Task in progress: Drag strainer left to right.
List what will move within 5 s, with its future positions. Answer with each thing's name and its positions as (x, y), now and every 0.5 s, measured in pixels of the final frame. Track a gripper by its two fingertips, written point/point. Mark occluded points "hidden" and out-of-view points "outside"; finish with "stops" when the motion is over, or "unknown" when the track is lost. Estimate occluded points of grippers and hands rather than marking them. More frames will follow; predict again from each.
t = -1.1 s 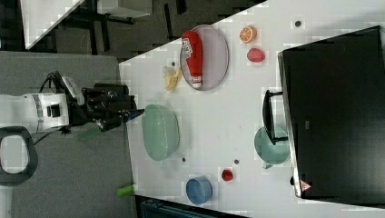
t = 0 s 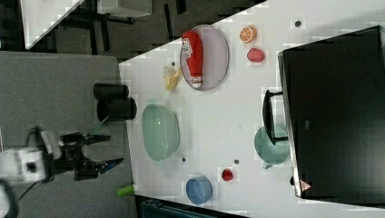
green oval strainer: (161, 132) (161, 132) (161, 132) (161, 132) (164, 132) (168, 132) (175, 132) (192, 131) (207, 130) (222, 129) (227, 128)
black robot gripper: (111, 137)/(123, 160) (128, 134)/(138, 156) (146, 131)/(152, 153) (164, 128)/(166, 149) (168, 123)/(171, 147) (171, 120)/(175, 144) (180, 118)/(182, 143) (198, 118)/(200, 144) (215, 114)/(217, 143) (231, 111)/(234, 141) (232, 112)/(239, 138)

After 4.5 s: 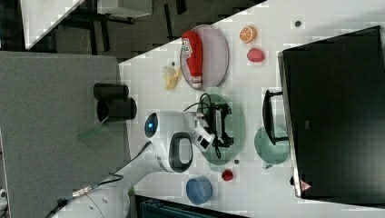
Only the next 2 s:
green oval strainer: (222, 129) (227, 128) (231, 128) stops
black robot gripper: (231, 111)/(233, 142) (232, 112)/(239, 138) (221, 116)/(231, 139) (169, 128)/(183, 154) (118, 140)/(134, 168)

